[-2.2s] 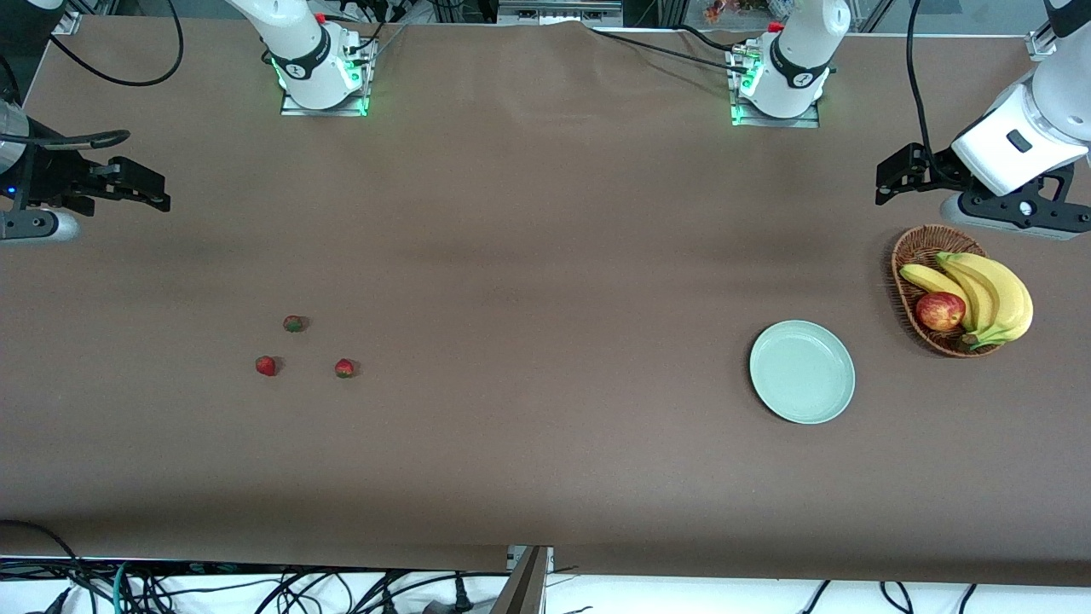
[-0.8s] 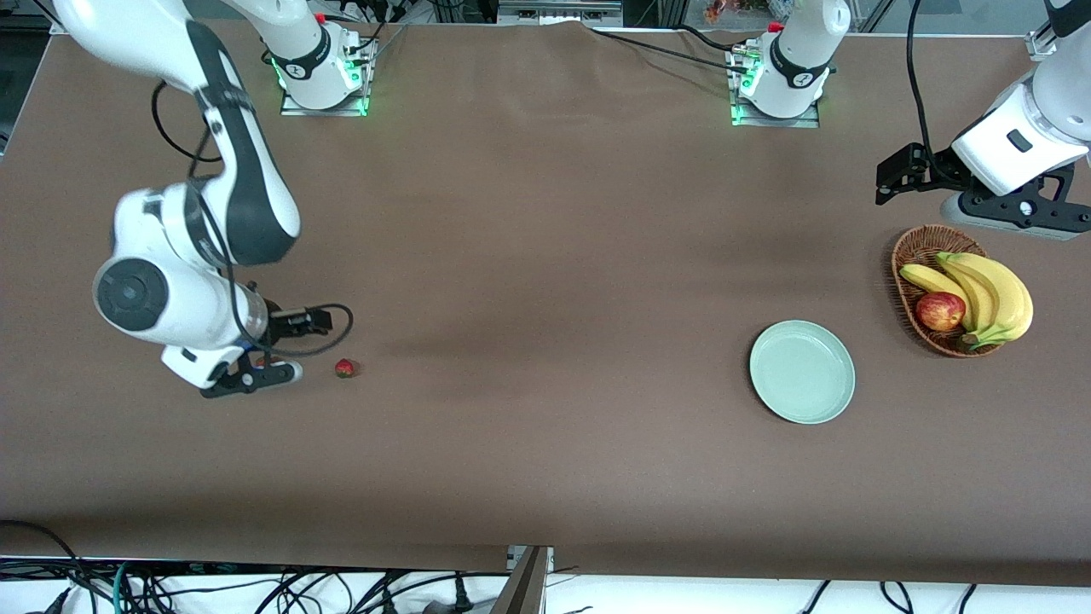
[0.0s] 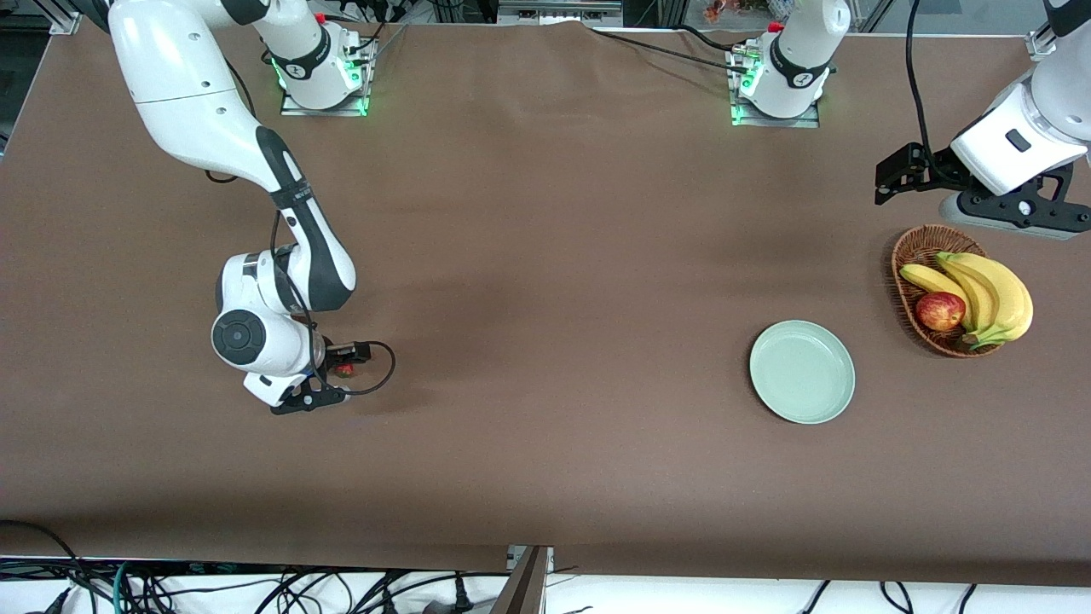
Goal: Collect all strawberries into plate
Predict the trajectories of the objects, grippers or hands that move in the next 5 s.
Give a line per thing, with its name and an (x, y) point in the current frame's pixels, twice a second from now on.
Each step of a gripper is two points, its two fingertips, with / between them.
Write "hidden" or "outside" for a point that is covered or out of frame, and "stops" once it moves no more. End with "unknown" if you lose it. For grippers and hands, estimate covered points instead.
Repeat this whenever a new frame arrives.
red strawberry: (344, 368) (344, 368) (376, 367) hidden hidden (639, 322) (644, 327) (654, 335) (661, 341) hidden hidden
robot's left gripper: (879, 198)/(947, 210) (879, 198)/(947, 210) (879, 198)/(947, 210) (877, 198)/(945, 210) (876, 198)/(944, 210) (877, 198)/(946, 210) (876, 199)/(944, 210) (802, 249)/(858, 264) (675, 304)/(722, 327) (651, 324)/(693, 348) (643, 321)/(682, 344)
robot's right gripper: (314, 368)/(358, 360) (324, 367)/(352, 362) (351, 368)/(364, 365) (482, 340)/(494, 340) (585, 310)/(597, 309) (624, 304)/(636, 302) (583, 323)/(627, 322) (444, 349)/(495, 344) (313, 354)/(362, 345) (275, 335)/(320, 326) (270, 325)/(313, 316)

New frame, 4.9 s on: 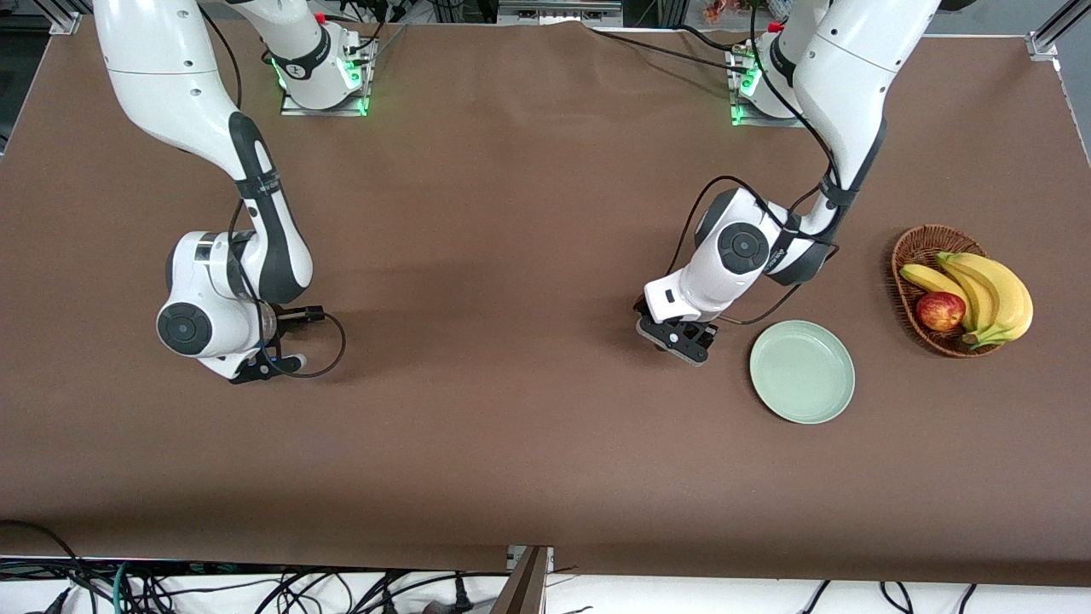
robot's left gripper: (644, 321)/(682, 344) (647, 329)/(672, 346) (667, 336)/(680, 345) (759, 343)/(772, 354) (800, 348)/(812, 359) (795, 343)/(824, 370) (790, 334)/(827, 367) (695, 313)/(735, 339) (612, 304)/(651, 327) (606, 307)/(641, 326) (622, 314)/(636, 321)
robot's right gripper: (269, 326)/(313, 317) (285, 322)/(303, 318) (309, 333)/(324, 328) (446, 334)/(462, 332) (578, 325)/(593, 324) (628, 307)/(644, 306) (589, 325)/(631, 324) (447, 356)/(496, 349) (301, 361)/(346, 347) (254, 362)/(296, 349) (248, 365)/(290, 350)

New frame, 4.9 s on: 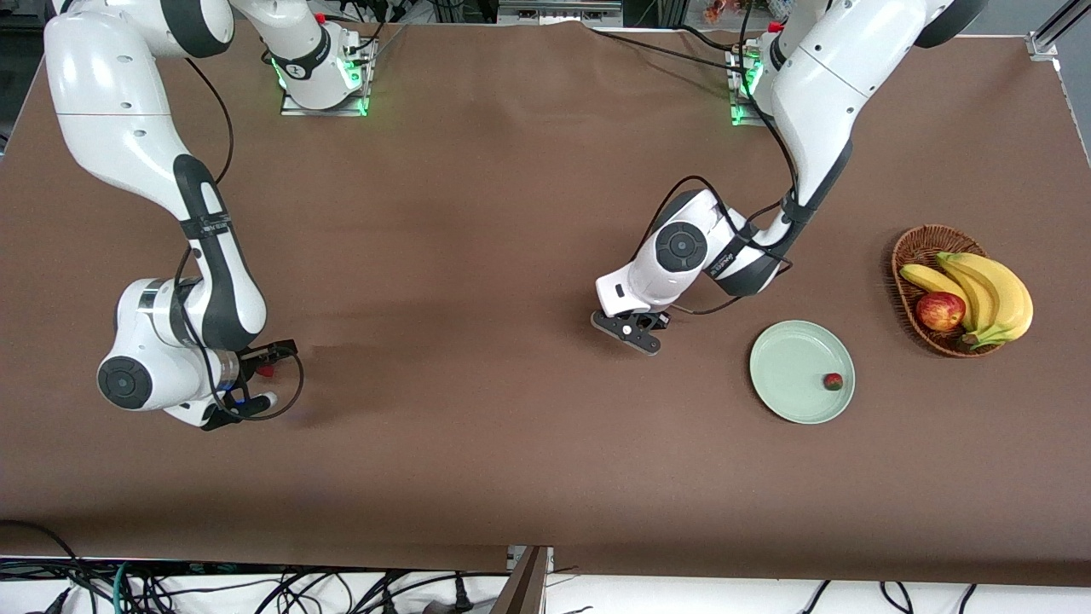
red strawberry: (266, 365) (266, 365) (270, 366) (317, 367) (453, 361) (538, 349) (589, 336) (639, 324) (643, 326) hidden hidden
robot's left gripper: (617, 314)/(631, 322) (671, 321)/(686, 328) (763, 338)/(777, 348) (785, 341)/(798, 351) (786, 337)/(811, 357) (791, 333)/(830, 363) (772, 325)/(814, 352) (762, 321)/(804, 347) (712, 313)/(753, 338) (629, 318)/(666, 344) (622, 310)/(659, 334)
robot's right gripper: (248, 366)/(290, 351) (248, 367)/(287, 352) (260, 364)/(275, 357) (300, 363)/(313, 358) (442, 358)/(456, 357) (568, 328)/(581, 330) (632, 308)/(645, 310) (625, 313)/(651, 317) (521, 342)/(569, 347) (374, 338)/(427, 333) (218, 299)/(278, 290)

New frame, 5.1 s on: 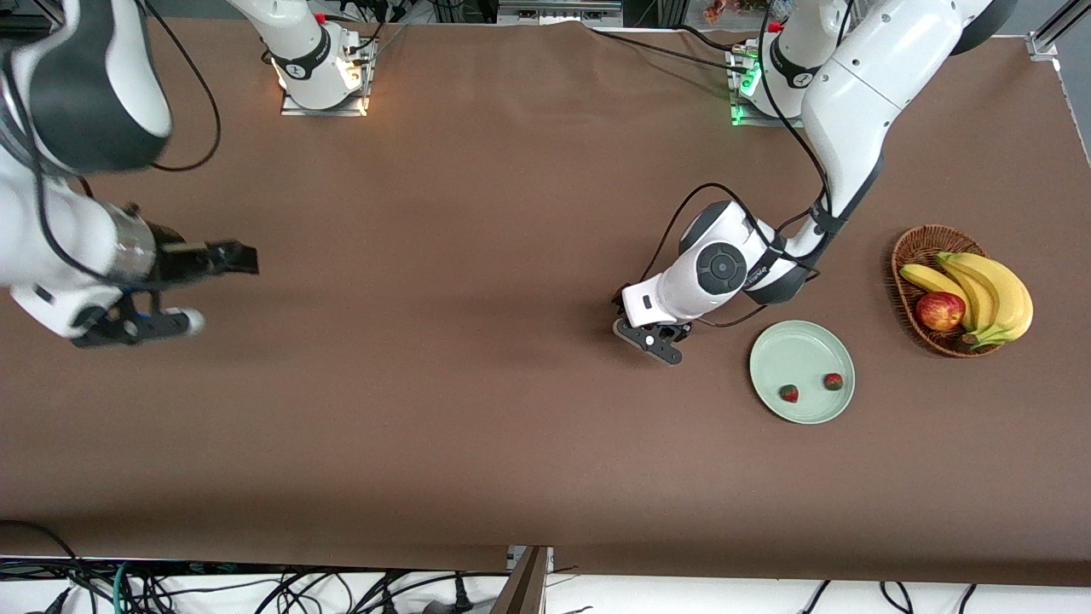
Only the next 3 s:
red strawberry: hidden hidden hidden (784, 353) (790, 355) (800, 359) (806, 362)
robot's left gripper: (621, 310)/(657, 331) (638, 322)/(651, 331) (716, 322)/(731, 331) (792, 345)/(805, 356) (785, 340)/(821, 371) (821, 304)/(875, 333) (892, 249)/(963, 269)
robot's right gripper: (191, 277)/(254, 269) (99, 197)/(173, 196) (84, 190)/(159, 190) stops

